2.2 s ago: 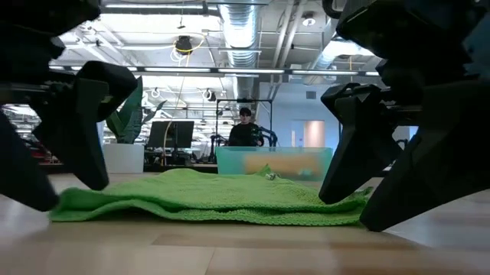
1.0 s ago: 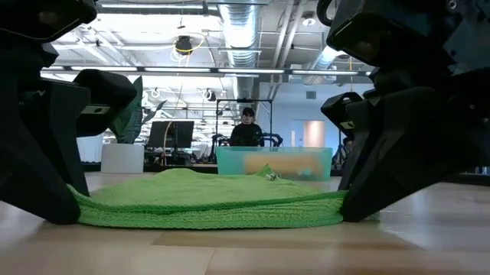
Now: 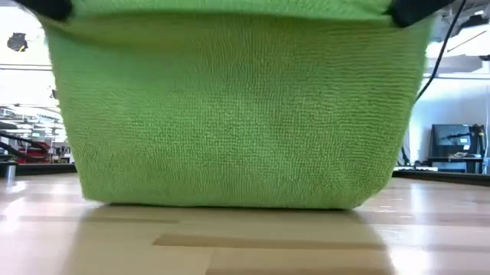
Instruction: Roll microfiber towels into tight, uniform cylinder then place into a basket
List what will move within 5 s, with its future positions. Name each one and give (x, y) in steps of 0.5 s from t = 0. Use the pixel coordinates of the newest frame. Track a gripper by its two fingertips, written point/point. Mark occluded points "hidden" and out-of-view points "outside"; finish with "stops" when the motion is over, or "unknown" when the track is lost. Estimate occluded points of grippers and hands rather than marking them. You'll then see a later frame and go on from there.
green microfiber towel: (234, 105) (219, 154) (228, 176) (229, 178) (229, 180) (228, 182) (224, 183) stops
left gripper: (61, 17)/(67, 12) (138, 105)/(142, 100) (167, 147)/(171, 144) (170, 142)/(174, 138) (173, 136)/(178, 131) (167, 151)/(173, 147) (157, 178)/(164, 175) (151, 143)/(157, 140) (138, 70)/(143, 66) (149, 56)/(153, 52) (178, 109)/(182, 104)
right gripper: (400, 23)/(393, 15) (306, 112)/(301, 108) (302, 153)/(299, 150) (300, 155)/(296, 152) (297, 157)/(293, 154) (295, 159)/(291, 156) (305, 157)/(301, 154) (344, 149)/(339, 142) (365, 118)/(359, 109) (327, 96)/(323, 91) (284, 132)/(280, 125)

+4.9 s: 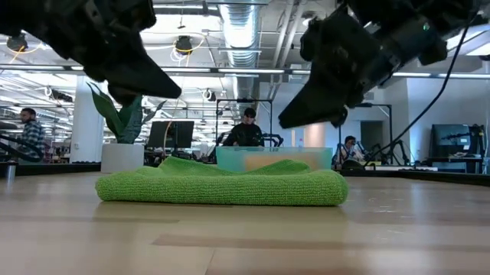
green microfiber towel: (223, 185) (223, 185) (224, 187) (234, 187) (237, 187) (237, 187) stops
left gripper: (175, 97)/(179, 92) (189, 157)/(193, 152) (178, 171)/(183, 166) (169, 176)/(174, 171) (176, 145)/(180, 140) (164, 172)/(169, 167) (150, 184)/(155, 182) stops
right gripper: (284, 128)/(280, 121) (282, 148)/(278, 144) (286, 176)/(283, 173) (292, 177)/(288, 174) (296, 164)/(292, 159) (318, 147)/(314, 141) (322, 170)/(317, 164) (346, 193)/(341, 188) (312, 129)/(308, 124) (309, 182)/(303, 178) (320, 194)/(314, 190)

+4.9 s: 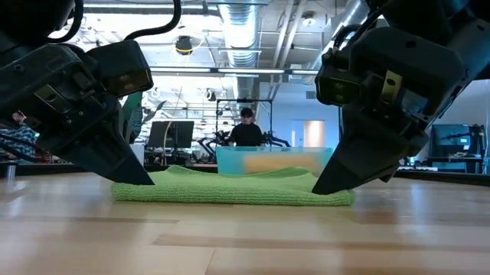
green microfiber towel: (231, 188) (241, 187) stops
left gripper: (149, 186)/(154, 183) (149, 183)/(154, 180) (147, 97)/(153, 92) outside (100, 11)/(107, 8) (95, 61)/(111, 57) (100, 120)/(123, 111) (114, 163)/(140, 148) (132, 202)/(154, 176) (139, 201)/(156, 180) (149, 199)/(152, 186)
right gripper: (318, 195)/(312, 191) (328, 191)/(322, 186) (346, 92)/(341, 85) (370, 29)/(366, 22) (380, 18)/(376, 12) (371, 29)/(365, 22) (360, 80)/(349, 69) (353, 157)/(332, 138) (346, 202)/(322, 180) (348, 204)/(331, 183) (344, 202)/(339, 186)

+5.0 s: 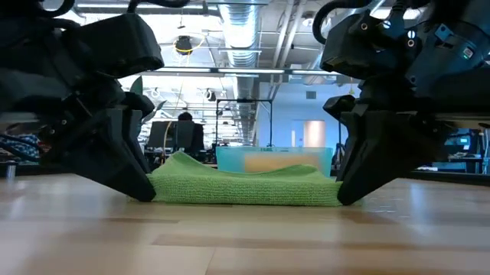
green microfiber towel: (241, 185) (230, 184) (215, 183) (201, 183) (207, 185) (207, 187) (220, 182) (226, 180) (225, 180) (226, 183) (228, 186)
left gripper: (149, 199)/(152, 186) (111, 186)/(118, 174) (103, 184)/(109, 173) (107, 184)/(112, 173) (94, 183)/(99, 173) (84, 186)/(90, 176) (44, 200)/(61, 199) (73, 106)/(83, 109) (135, 115)/(143, 110) (145, 146)/(153, 141) (141, 175)/(150, 171)
right gripper: (344, 202)/(339, 186) (359, 184)/(353, 173) (340, 173)/(337, 164) (308, 169)/(321, 164) (326, 171)/(339, 166) (332, 175)/(343, 169) (338, 187)/(349, 180) (343, 191)/(354, 183) (340, 191)/(352, 183) (338, 190)/(350, 182) (336, 190)/(348, 182)

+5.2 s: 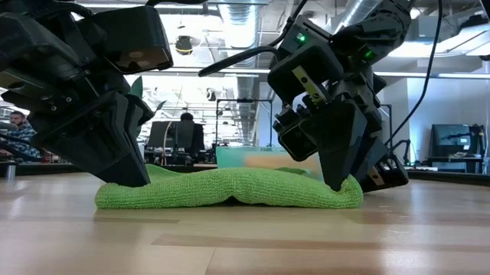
green microfiber towel: (229, 187) (230, 186) (230, 186) (230, 186) (229, 187) (225, 188) (220, 188) (216, 186) (215, 186) stops
left gripper: (139, 186)/(149, 183) (138, 186)/(147, 183) (138, 186)/(147, 183) (138, 186)/(147, 183) (137, 186)/(146, 183) (133, 186)/(141, 183) (126, 161)/(133, 157) (147, 138)/(154, 134) (184, 169)/(193, 165) (174, 185)/(182, 182) (169, 192)/(176, 189)
right gripper: (335, 189)/(347, 182) (323, 167)/(354, 170) (329, 118)/(366, 113) (325, 146)/(339, 141) (322, 171)/(317, 166) (325, 184)/(319, 180) (325, 193)/(318, 189) (322, 193)/(314, 189) (321, 191)/(314, 187) (320, 187)/(313, 182) outside

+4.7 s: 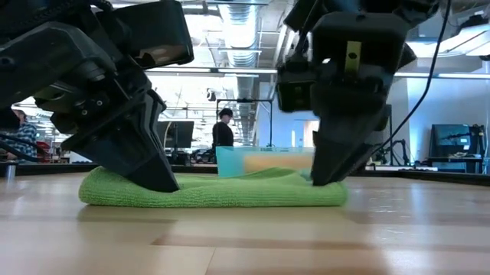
right gripper: (319, 185)/(313, 180) outside outside outside outside (347, 175)/(321, 147) (322, 202)/(310, 171) (337, 185)/(319, 161) (346, 171)/(318, 155) (338, 171)/(309, 158) (335, 196)/(306, 177)

